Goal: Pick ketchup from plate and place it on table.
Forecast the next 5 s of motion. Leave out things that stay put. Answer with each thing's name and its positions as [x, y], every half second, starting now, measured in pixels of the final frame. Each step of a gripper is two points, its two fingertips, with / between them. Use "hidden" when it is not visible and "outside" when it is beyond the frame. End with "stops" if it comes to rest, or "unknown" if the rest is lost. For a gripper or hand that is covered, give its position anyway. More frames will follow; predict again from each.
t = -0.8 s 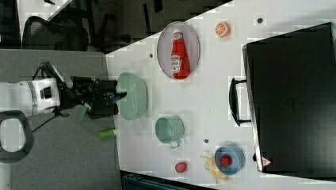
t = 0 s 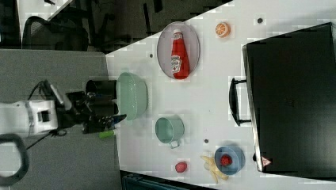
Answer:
red ketchup bottle: [180, 57] [180, 57] [180, 57] [180, 57] [179, 57] [178, 57] [178, 57] [175, 58] [170, 61] [162, 75] [154, 89]
black robot gripper: [126, 116]/[120, 119] [148, 105]/[143, 107] [166, 92]/[162, 92] [173, 70]/[170, 70] [179, 56]/[176, 55] [182, 57]/[180, 56] [186, 58]/[183, 57] [184, 59]/[182, 58] [181, 62]/[178, 62] [174, 77]/[171, 77] [167, 91]/[165, 92]

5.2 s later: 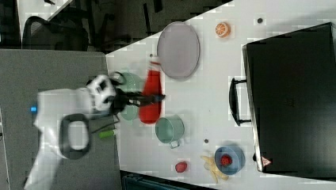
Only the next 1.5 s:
red ketchup bottle: [151, 94] [172, 103] [192, 112] [203, 117]
black robot gripper: [164, 97]/[162, 98] [181, 105]/[179, 106] [198, 113]/[196, 114] [207, 117]/[205, 118]

